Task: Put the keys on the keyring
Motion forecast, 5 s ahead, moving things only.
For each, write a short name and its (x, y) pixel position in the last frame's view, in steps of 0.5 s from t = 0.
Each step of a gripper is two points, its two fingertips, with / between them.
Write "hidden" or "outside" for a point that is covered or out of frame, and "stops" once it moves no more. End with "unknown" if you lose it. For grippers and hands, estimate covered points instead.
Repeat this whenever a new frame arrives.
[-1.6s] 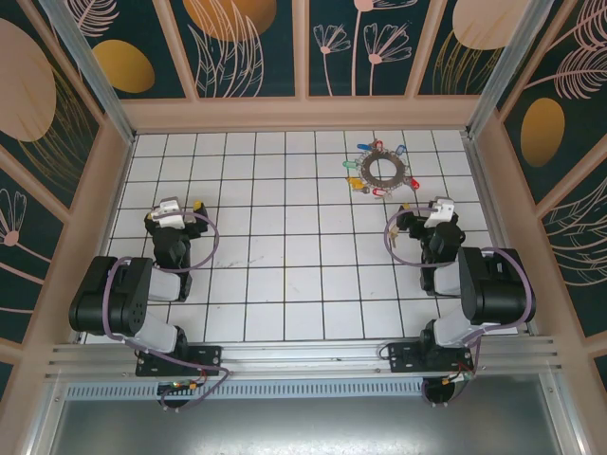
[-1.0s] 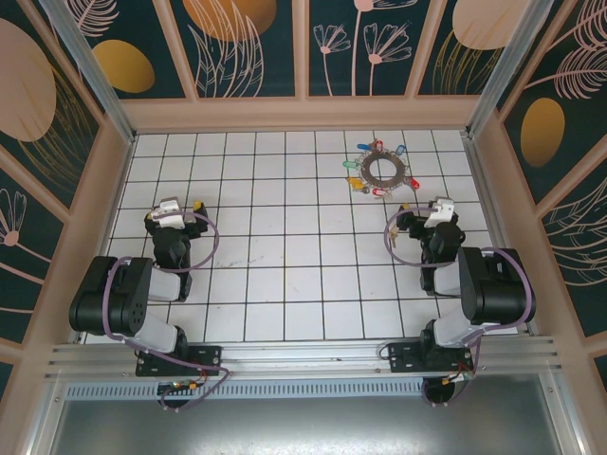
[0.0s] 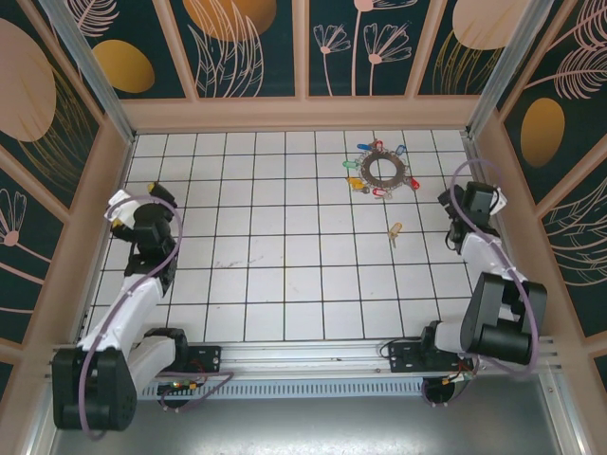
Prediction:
key with yellow tag: (395, 233) (394, 233) (394, 233) (392, 229) (390, 223) (371, 214) (313, 219) (294, 227) (273, 247) (242, 279) (257, 279)
robot's left gripper: (122, 214)/(149, 188) (199, 209)/(228, 199) (224, 207)/(255, 209) (225, 208)/(255, 211) (225, 208)/(256, 211) (249, 206)/(275, 219) (252, 200)/(276, 222) (257, 206)/(277, 230) (168, 208)/(200, 195) (170, 218)/(201, 203) (182, 220)/(211, 206)
robot's right gripper: (452, 195)/(472, 219) (408, 230)/(417, 246) (395, 227)/(396, 238) (395, 226)/(395, 235) (398, 230)/(398, 230) (373, 203)/(373, 203) (302, 208)/(302, 208) (293, 221)/(293, 221) (267, 266)/(267, 266) (248, 272)/(248, 272) (276, 273)/(277, 264)

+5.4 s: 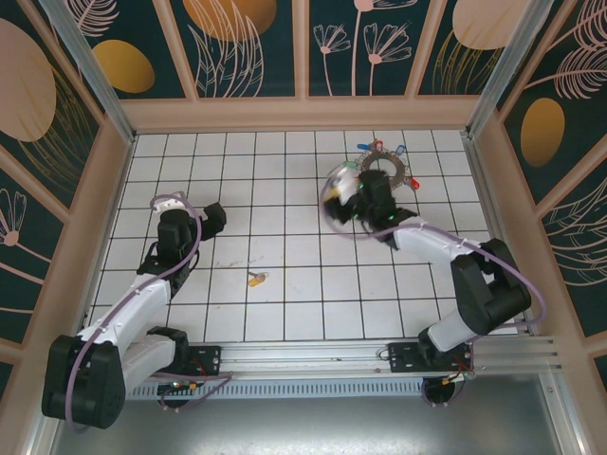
large metal keyring with tagged keys: (382, 170) (382, 170) (351, 199) (319, 228) (313, 234) stops
robot's left gripper: (185, 219)/(215, 207) (191, 221)/(220, 210) (193, 224)/(222, 213) (203, 222)/(231, 214) (245, 216)/(267, 216) (236, 211)/(259, 211) (232, 213)/(256, 213) (231, 213)/(256, 213) (229, 213)/(253, 212) (225, 212)/(248, 210) (225, 212)/(248, 210)
robot's right gripper: (322, 201)/(331, 193) (383, 157)/(393, 159) (357, 187)/(367, 189) (310, 209)/(322, 209) (336, 215)/(346, 216) (314, 205)/(322, 209) (315, 208)/(321, 213) (316, 206)/(320, 210) (316, 196)/(319, 198) (314, 205)/(317, 205) (316, 210)/(319, 210)

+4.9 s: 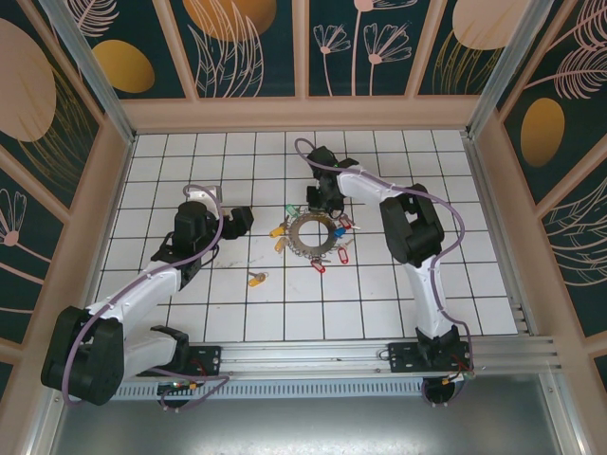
large metal keyring with tagged keys: (313, 234) (312, 234) (312, 235) (311, 236) (311, 237) (311, 236) (317, 245) (321, 248) (322, 248) (322, 248) (322, 239)
robot's left gripper: (225, 212)/(248, 210) (225, 212)/(248, 210) (225, 212)/(248, 210) (226, 215)/(249, 213) (226, 215)/(249, 213) (227, 210)/(251, 209) (233, 211)/(256, 212) (235, 209)/(256, 211) (234, 210)/(255, 211) (233, 209)/(254, 211) (241, 204)/(261, 210)
robot's right gripper: (316, 210)/(319, 210) (313, 203)/(317, 203) (313, 209)/(317, 209) (312, 214)/(315, 214) (311, 213)/(311, 213) (305, 208)/(305, 208) (312, 217)/(312, 217) (316, 221)/(316, 221) (317, 222)/(321, 220) (319, 226)/(320, 225) (321, 213)/(321, 213)

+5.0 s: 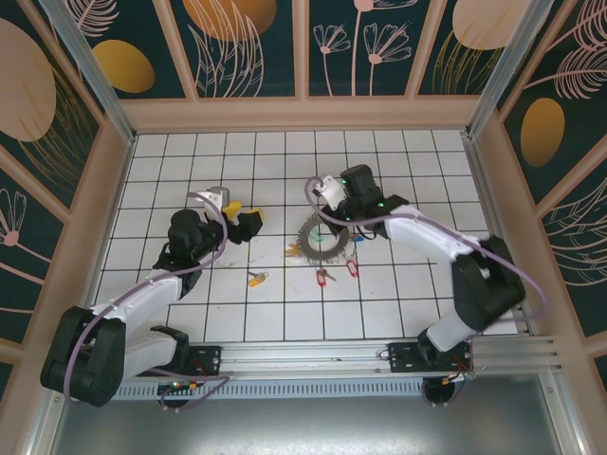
large metal keyring with tagged keys: (322, 239) (316, 246) (304, 248) (294, 248) (296, 245) (306, 239) (304, 231) (297, 240) (295, 245) (294, 248) (292, 250)
robot's left gripper: (241, 204)/(261, 210) (277, 204)/(287, 226) (281, 205)/(290, 227) (290, 219)/(294, 230) (292, 225)/(292, 226) (290, 220)/(290, 221) (288, 224)/(289, 225) (276, 220)/(282, 237) (280, 214)/(283, 224) (285, 221)/(287, 230) (284, 222)/(286, 232)
robot's right gripper: (321, 213)/(321, 213) (316, 218)/(316, 218) (307, 226)/(307, 226) (301, 230)/(301, 229) (300, 225)/(300, 225) (300, 217)/(300, 217) (298, 211)/(298, 210) (295, 221)/(295, 220) (292, 227)/(292, 227) stops

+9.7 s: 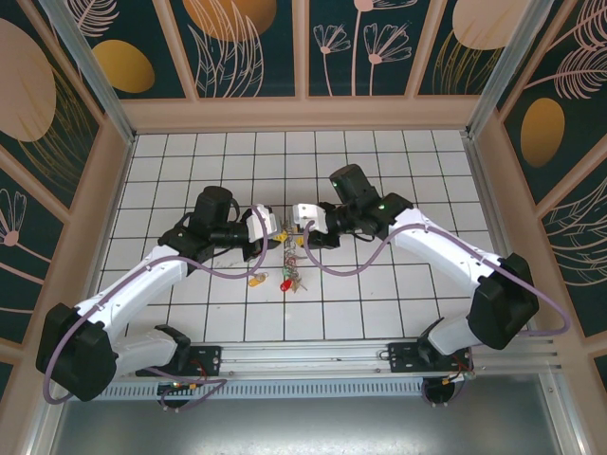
large metal keyring with tagged keys: (289, 254) (292, 252) (294, 251) (295, 250) (295, 249) (296, 250) (296, 251) (297, 252) (298, 250) (301, 251) (303, 251)
robot's left gripper: (286, 236)/(286, 236) (286, 234)/(286, 235) (286, 225)/(288, 234) (288, 232)/(288, 233) (287, 229)/(287, 230) (289, 235)/(289, 236) (292, 235)/(292, 236) (292, 234)/(293, 244) (297, 229)/(299, 238) stops
robot's right gripper: (297, 241)/(296, 231) (293, 235)/(293, 235) (293, 232)/(293, 232) (293, 232)/(293, 232) (298, 236)/(298, 229) (296, 240)/(296, 232) (294, 239)/(294, 236) (305, 237)/(305, 237) (304, 233)/(304, 233) (303, 234)/(303, 234) (303, 239)/(304, 220)

